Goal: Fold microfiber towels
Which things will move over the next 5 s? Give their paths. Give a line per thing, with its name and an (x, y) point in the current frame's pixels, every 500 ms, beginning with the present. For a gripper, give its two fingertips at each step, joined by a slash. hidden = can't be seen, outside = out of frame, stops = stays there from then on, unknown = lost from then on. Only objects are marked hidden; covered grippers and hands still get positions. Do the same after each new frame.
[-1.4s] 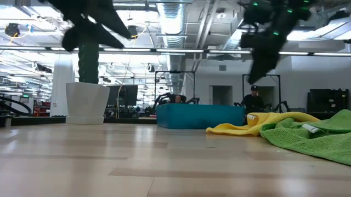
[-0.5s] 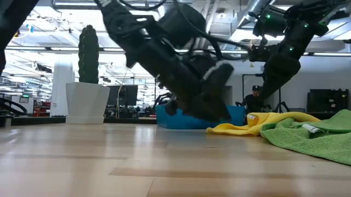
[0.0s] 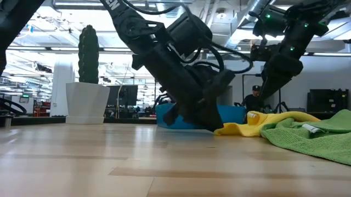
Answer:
yellow microfiber towel: (268, 124) (236, 123) (204, 122) (181, 121) (171, 118) (170, 108) (175, 93) (189, 93) (210, 101) (226, 109) (229, 109)
green microfiber towel: (321, 137) (313, 137) (305, 138) (299, 139) (296, 141) (291, 142) (284, 142) (281, 143) stops
robot's left gripper: (219, 138)/(220, 138) (166, 137)/(166, 137) (130, 143)/(130, 143) (102, 94)/(102, 94) (87, 92)/(87, 92) (75, 90)/(75, 90) (68, 72)/(68, 72) (82, 1)/(82, 1) (119, 48)/(120, 47) (183, 73)/(182, 69) (192, 106)/(189, 114)
robot's right gripper: (261, 100)/(259, 100) (238, 90)/(230, 89) (208, 128)/(200, 124) (209, 88)/(196, 91) (172, 86)/(163, 87) (156, 119)/(146, 118) (156, 46)/(156, 46) outside (211, 21)/(211, 21) (264, 60)/(262, 61) (262, 62)/(260, 63)

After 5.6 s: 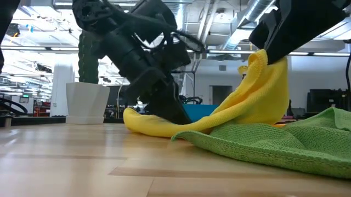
yellow microfiber towel: (229, 109) (229, 109) (229, 109) (229, 110) (223, 107) (212, 101) (150, 35) (133, 10) (161, 55) (182, 89) (183, 89)
robot's left gripper: (190, 125)/(189, 129) (192, 122)/(192, 122) (190, 112)/(190, 112) (186, 127)/(187, 129) (190, 132)/(191, 132) (196, 91)/(196, 91) (135, 5)/(135, 5) outside (125, 2)/outside (126, 21)/(126, 14) (149, 61)/(152, 61)
robot's right gripper: (265, 62)/(263, 63) (265, 62)/(263, 63) (265, 60)/(262, 62) (264, 61)/(262, 62) (264, 61)/(262, 63) (260, 62)/(258, 64) (225, 17)/(225, 18) outside outside outside outside

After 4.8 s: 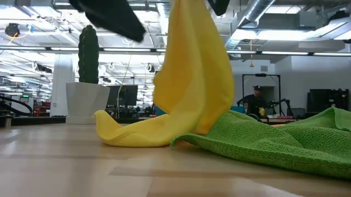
yellow microfiber towel: (183, 89) (182, 89) (183, 89) (158, 74) (144, 62) (122, 77) (90, 118) (93, 136) stops
robot's left gripper: (143, 42)/(145, 37) (151, 69)/(159, 70) (161, 81)/(166, 83) (117, 36)/(117, 36) outside (38, 33)/(38, 33) outside outside outside outside outside
robot's right gripper: outside outside outside outside outside (158, 3)/(158, 5) (164, 72)/(165, 85) (119, 65)/(121, 73) (107, 111)/(100, 105) (107, 144)/(96, 133) (103, 138)/(101, 136)

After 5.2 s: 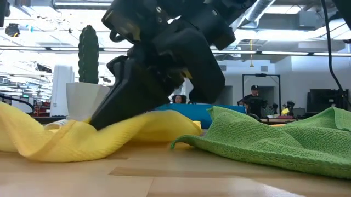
yellow microfiber towel: (90, 136) (90, 138) (90, 140) (90, 134) (92, 121) (97, 100) (96, 103) (87, 139) (85, 146) (83, 153) (79, 150)
robot's right gripper: (94, 127)/(93, 126) (89, 116)/(85, 113) (88, 145)/(83, 139) (87, 145)/(85, 141) (64, 89)/(64, 89) (95, 20)/(95, 20) (169, 53)/(168, 55) outside (247, 52)/(159, 72) outside/(137, 178) outside/(162, 195)

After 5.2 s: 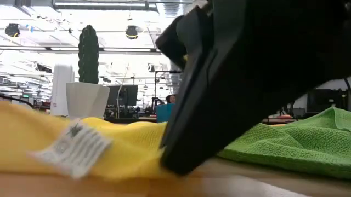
yellow microfiber towel: (77, 146) (104, 78) (125, 63) (118, 64) (105, 76) (93, 89) (90, 105) (94, 114) (94, 117) (94, 117) (93, 127)
robot's left gripper: outside outside outside outside outside outside (21, 60)/(21, 60) (30, 92)/(30, 92) (33, 96)/(33, 96) (30, 97)/(30, 97) (28, 96)/(31, 98)
robot's right gripper: (175, 168)/(172, 165) outside outside outside outside (171, 29)/(171, 30) (171, 71)/(171, 71) (167, 86)/(167, 86) (170, 98)/(170, 98) stops

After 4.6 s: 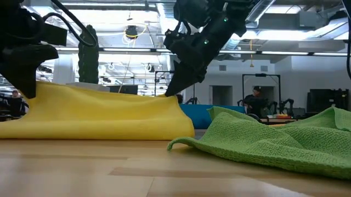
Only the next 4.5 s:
yellow microfiber towel: (94, 117) (93, 129) stops
robot's left gripper: (30, 97)/(30, 97) (28, 96)/(32, 98) (45, 68)/(54, 64) (59, 87)/(67, 81) (77, 101)/(80, 98) (71, 114)/(72, 113) (65, 119)/(66, 119) (52, 127)/(53, 126) (51, 126)/(52, 126) (70, 101)/(71, 100)
robot's right gripper: (167, 96)/(168, 96) (168, 98)/(171, 98) (162, 95)/(166, 98) (163, 96)/(167, 100) (166, 110)/(169, 112) (158, 92)/(160, 94) (154, 124)/(156, 125) (143, 100)/(145, 102) (110, 126)/(113, 126) (104, 82)/(105, 84)

